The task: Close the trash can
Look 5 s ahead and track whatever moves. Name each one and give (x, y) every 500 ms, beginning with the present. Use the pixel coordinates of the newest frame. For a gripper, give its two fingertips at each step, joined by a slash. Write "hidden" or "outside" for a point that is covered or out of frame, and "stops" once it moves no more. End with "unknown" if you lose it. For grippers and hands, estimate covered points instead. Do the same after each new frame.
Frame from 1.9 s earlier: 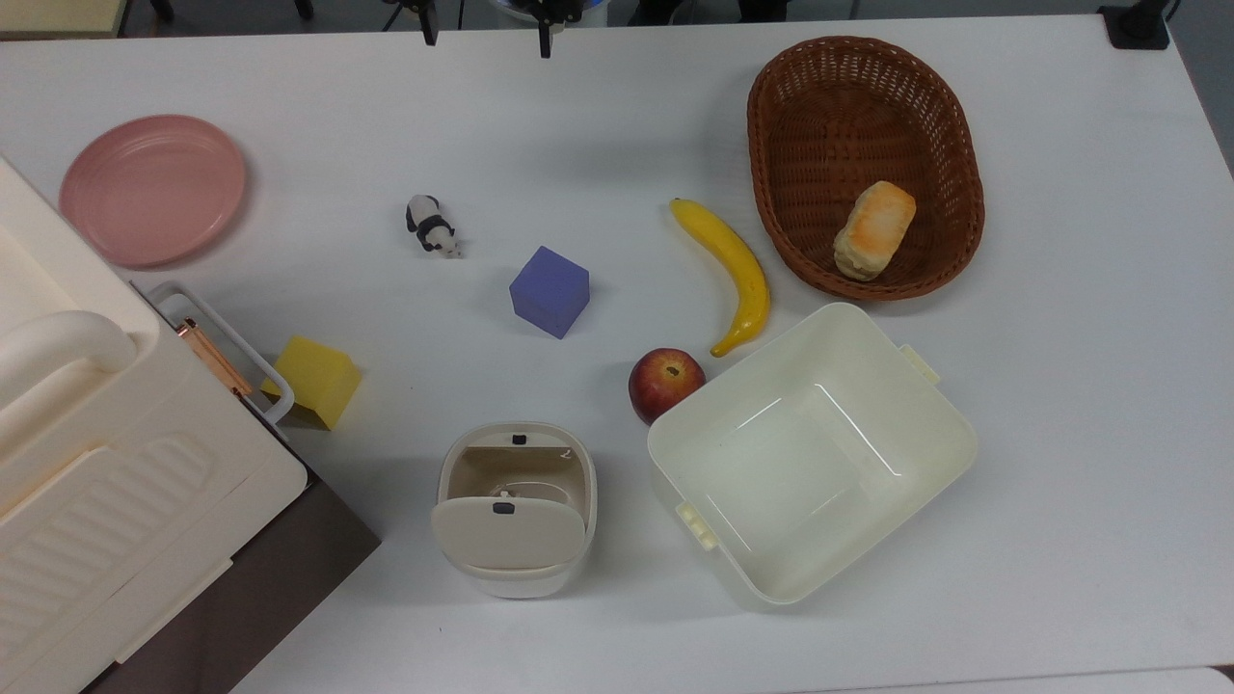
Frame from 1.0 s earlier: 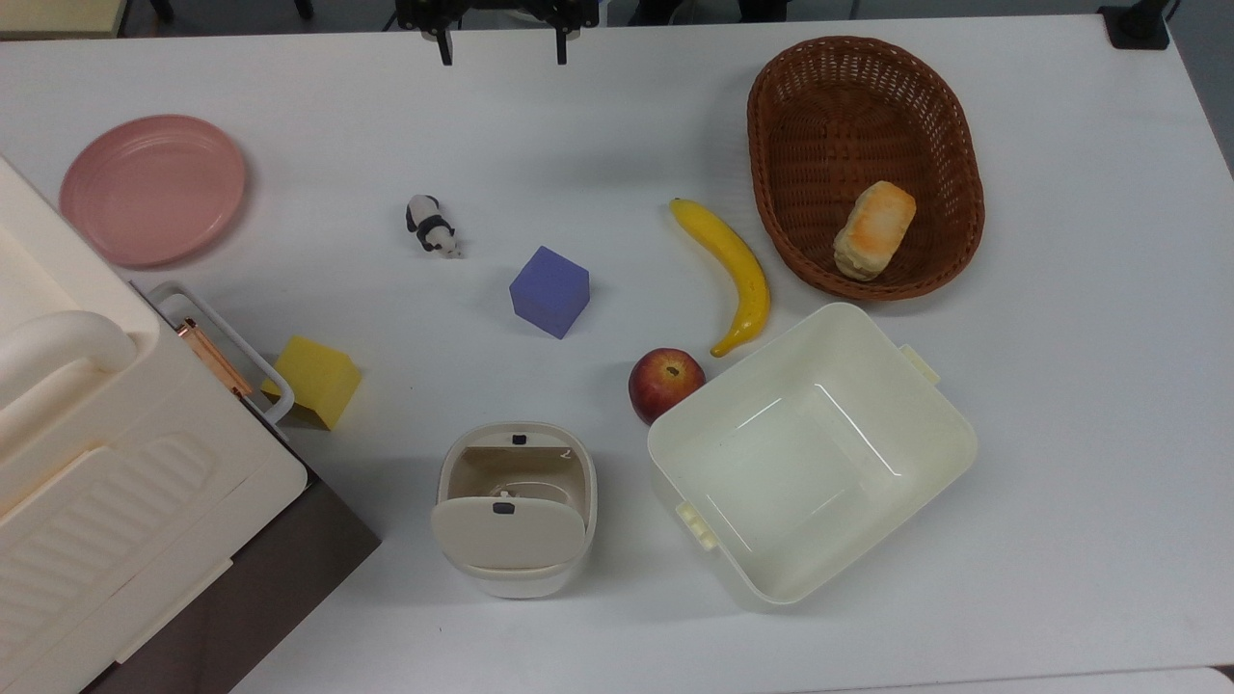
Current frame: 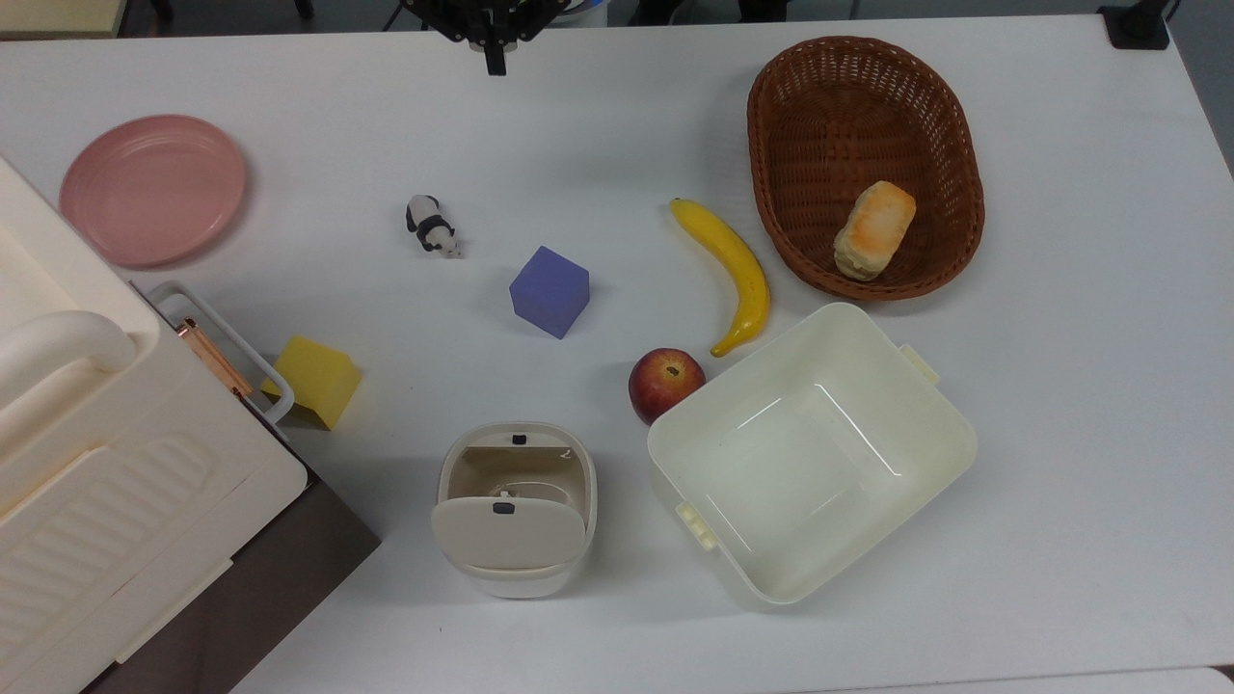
gripper: (500, 70)/(501, 70) (490, 98)/(491, 98) (448, 203)/(449, 203) (414, 353)/(418, 353) (386, 433)/(389, 433) (406, 465)/(410, 465) (470, 502)/(473, 502) (470, 505)/(474, 505) (471, 513)/(475, 513) stops

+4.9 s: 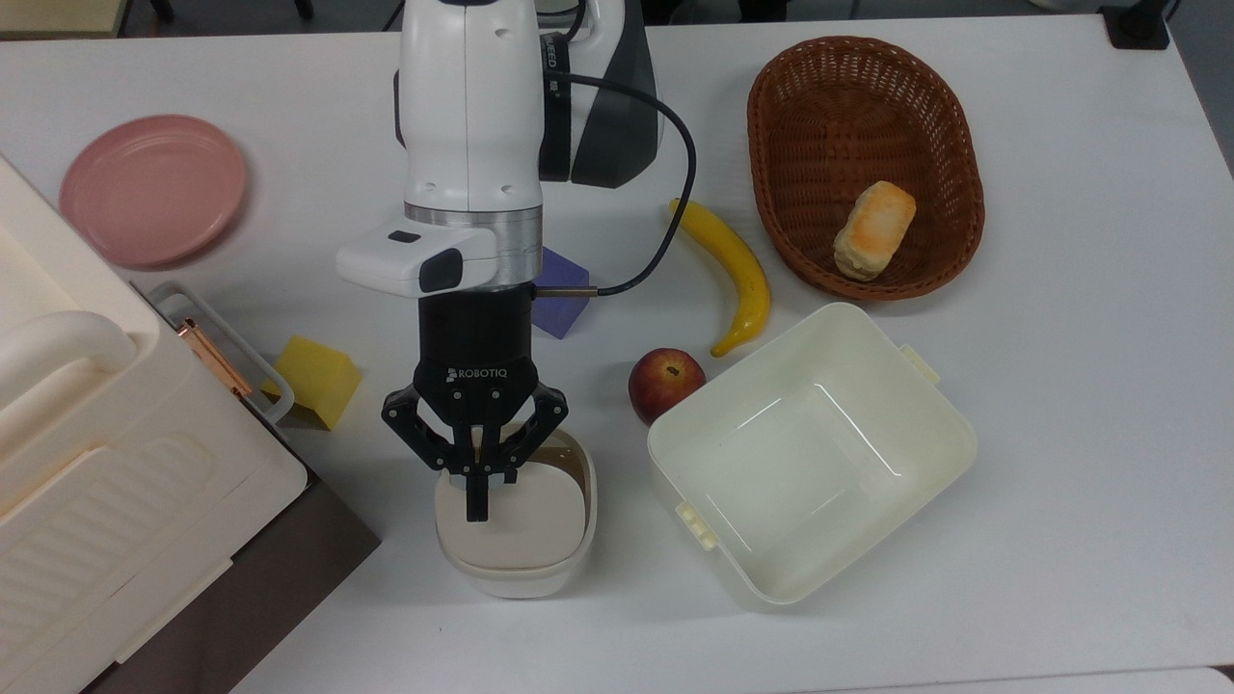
gripper: (475, 517)/(479, 517) (497, 490)/(501, 489) (504, 474)/(508, 474) (507, 471)/(511, 471) (509, 465)/(512, 465) (512, 451)/(516, 451) (514, 450)/(518, 450) (516, 452)/(519, 451) (511, 448)/(514, 448) (491, 304)/(495, 304) (491, 114)/(503, 114)

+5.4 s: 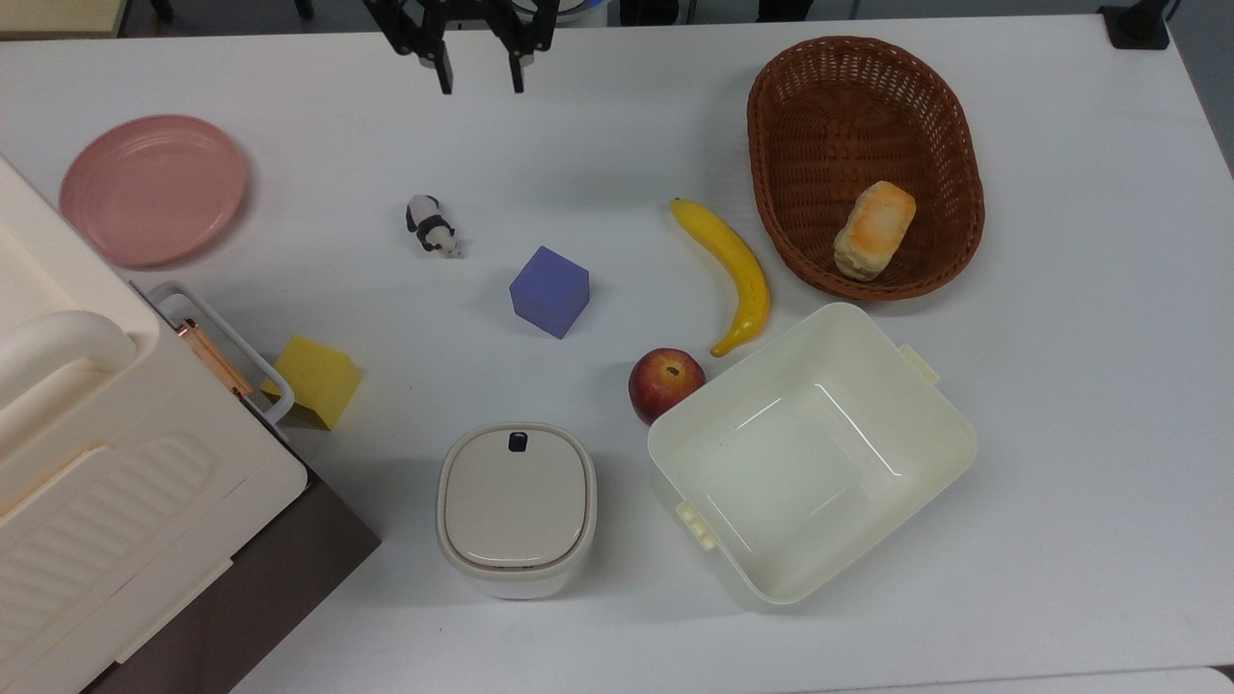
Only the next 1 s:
gripper: (454, 88)/(517, 87) (386, 11)/(495, 12) (406, 15)/(515, 14)

